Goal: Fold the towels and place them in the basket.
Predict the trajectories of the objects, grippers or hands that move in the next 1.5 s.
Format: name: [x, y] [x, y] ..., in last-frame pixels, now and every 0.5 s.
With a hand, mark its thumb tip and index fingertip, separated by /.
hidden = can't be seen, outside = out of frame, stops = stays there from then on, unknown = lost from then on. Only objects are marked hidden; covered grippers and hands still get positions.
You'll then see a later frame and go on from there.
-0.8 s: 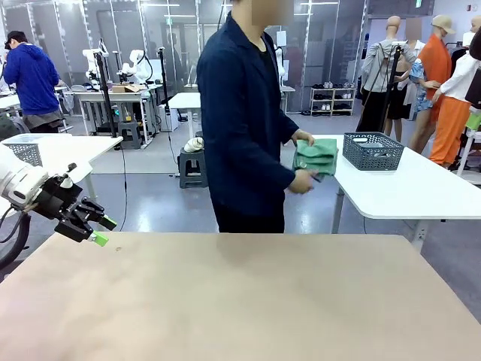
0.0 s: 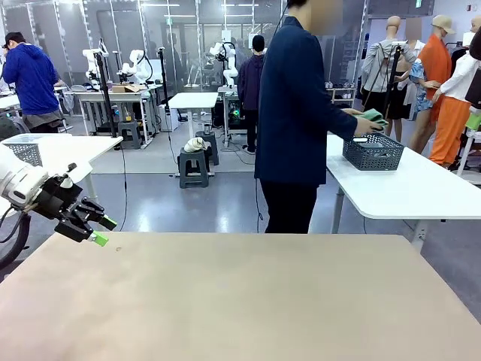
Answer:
green towel: [368, 121] [373, 144] stops
hand on the left: [356, 117]/[365, 114] [359, 140]/[366, 140] [343, 133]/[349, 130] [329, 144]/[334, 142]
hand on the right: [377, 123]/[383, 129] [380, 144]/[380, 149] [363, 153]/[366, 160] [331, 185]/[320, 191]

